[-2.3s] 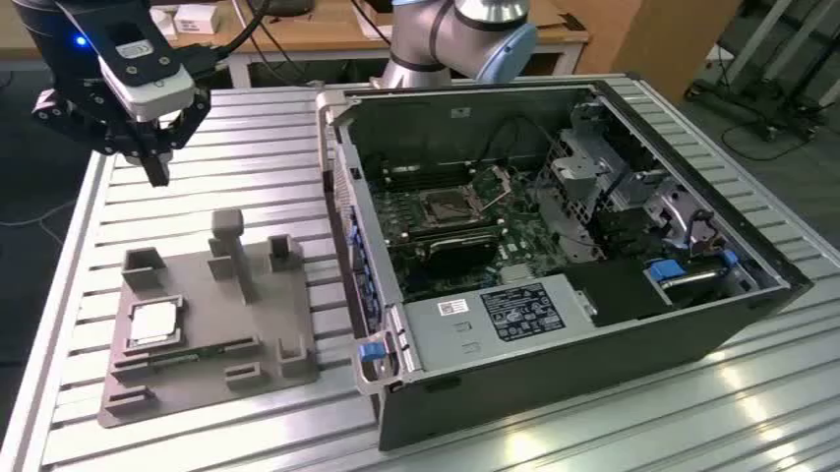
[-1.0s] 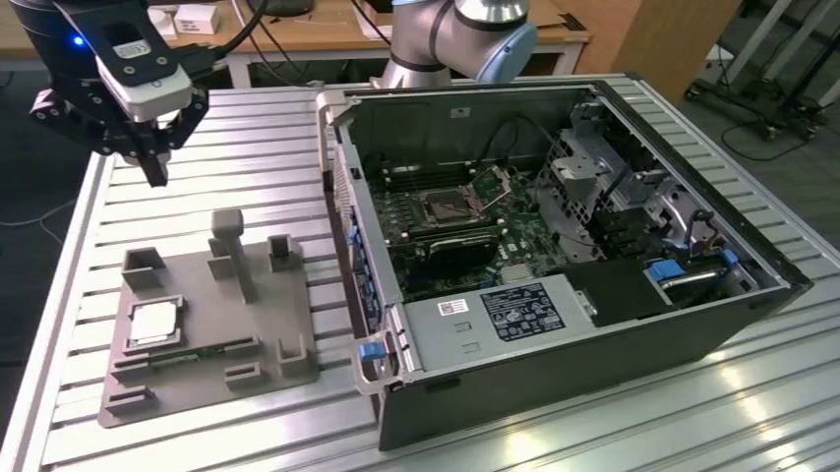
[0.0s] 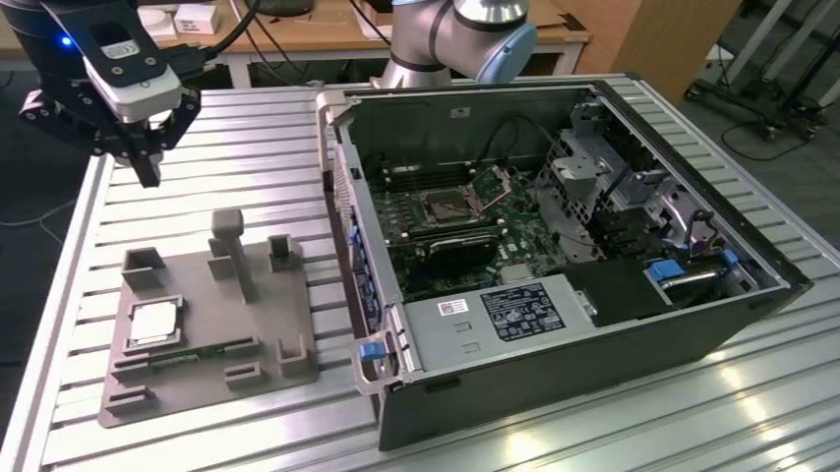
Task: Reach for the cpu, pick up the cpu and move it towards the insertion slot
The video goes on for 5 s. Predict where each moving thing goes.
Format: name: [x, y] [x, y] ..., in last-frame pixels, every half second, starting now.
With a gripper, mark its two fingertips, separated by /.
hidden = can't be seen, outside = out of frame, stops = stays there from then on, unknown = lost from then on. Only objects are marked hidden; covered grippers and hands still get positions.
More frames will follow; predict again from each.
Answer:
gripper: [198, 235]/[197, 235] [197, 235]/[197, 235] [197, 235]/[197, 235] [196, 235]/[196, 235] [189, 236]/[188, 236] [179, 237]/[178, 237] [168, 239]/[167, 239] [163, 242]/[162, 242] [162, 246]/[161, 246] stops

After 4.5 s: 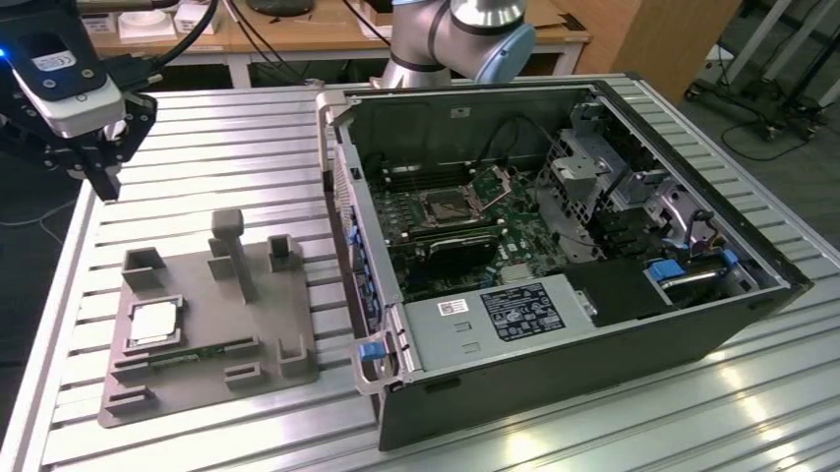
gripper: [161, 248]/[160, 248] [161, 249]/[160, 249] [160, 249]/[160, 249] [161, 249]/[160, 249] [168, 248]/[152, 250] [171, 248]/[150, 251] [177, 248]/[144, 252] [181, 252]/[137, 258] [183, 258]/[130, 266] [181, 268]/[128, 276] [182, 279]/[130, 288]

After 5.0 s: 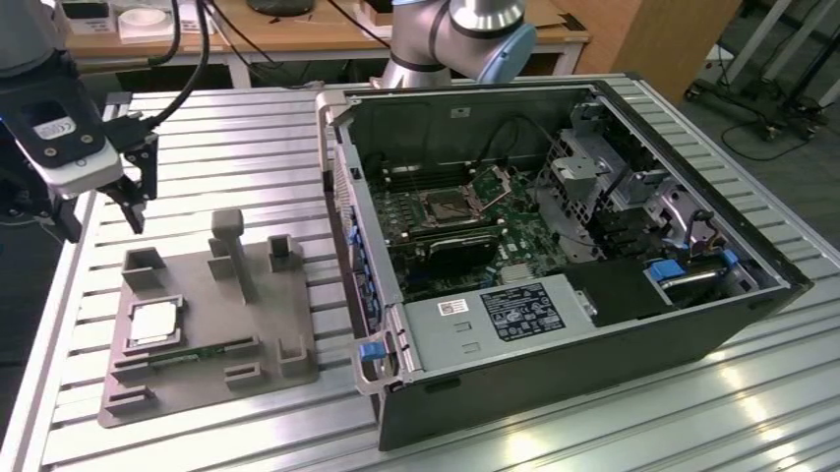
gripper: [182, 279]/[130, 288] [184, 288]/[131, 297] [185, 294]/[133, 303] [185, 295]/[133, 304] [185, 295]/[133, 304] [186, 296]/[134, 305] [187, 300]/[136, 309] [189, 305]/[139, 314] stops

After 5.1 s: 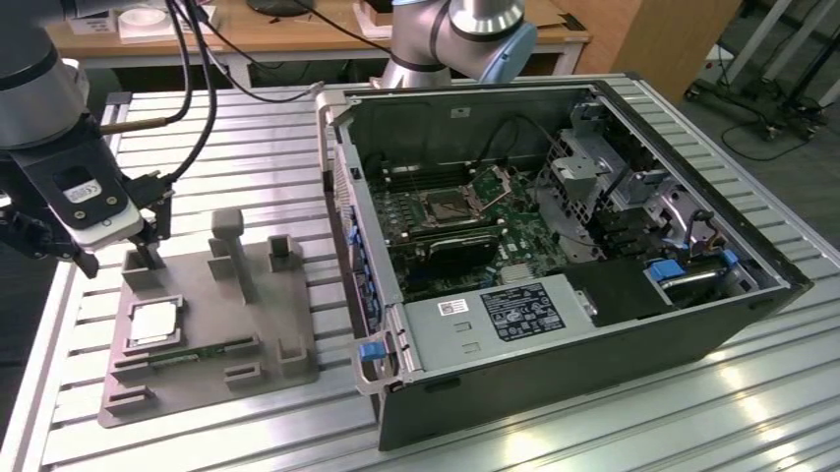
gripper: [192, 310]/[142, 319] [193, 315]/[143, 324] [195, 323]/[146, 332] [197, 333]/[148, 342] [199, 338]/[151, 348] [200, 341]/[153, 350] stops

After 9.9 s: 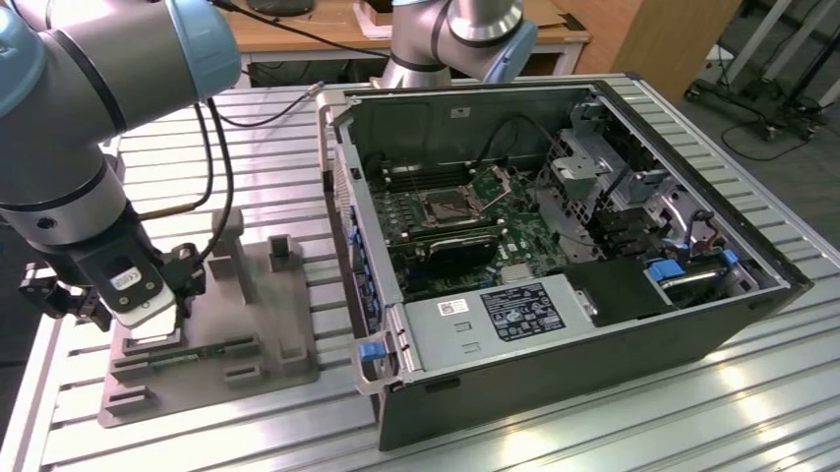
gripper: [218, 354]/[150, 367] [218, 354]/[150, 367] [218, 355]/[150, 368] [219, 357]/[152, 370] [220, 358]/[154, 370] [219, 359]/[157, 370] [215, 360]/[162, 370] stops

